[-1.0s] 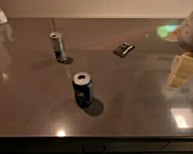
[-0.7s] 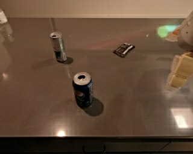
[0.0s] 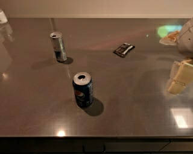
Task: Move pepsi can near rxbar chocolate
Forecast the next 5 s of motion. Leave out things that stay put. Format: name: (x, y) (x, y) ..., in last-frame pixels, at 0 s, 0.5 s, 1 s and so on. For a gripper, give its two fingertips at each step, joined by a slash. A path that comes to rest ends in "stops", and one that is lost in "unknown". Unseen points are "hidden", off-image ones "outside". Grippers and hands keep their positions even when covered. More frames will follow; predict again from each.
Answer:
blue pepsi can: (83, 90) (83, 90) (83, 90) (83, 90) (83, 90) (83, 90) (83, 90) (83, 90) (83, 90) (85, 86) (94, 79)
robot gripper: (160, 42)/(167, 94) (147, 47)/(153, 101) (133, 51)/(139, 105) (122, 55)/(125, 107) (111, 59)/(111, 108) (102, 61)/(99, 109) (94, 62)/(90, 109) (88, 65)/(83, 112) (83, 69)/(78, 107) (84, 72)/(80, 96) (93, 67)/(89, 86)

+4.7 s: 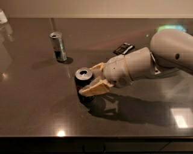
blue pepsi can: (85, 85) (98, 77) (111, 68) (118, 58) (126, 49) (132, 41) (135, 38) (137, 39) (138, 40) (137, 42) (138, 42)
robot gripper: (84, 73)/(80, 92) (98, 65)/(93, 83) (111, 56)/(106, 73) (118, 48)/(113, 62) (125, 39)/(120, 51) (132, 33)/(126, 43) (135, 31)/(130, 39) (137, 32)/(131, 40) (138, 34)/(132, 41) (138, 35)/(132, 42) (139, 36)/(133, 43)

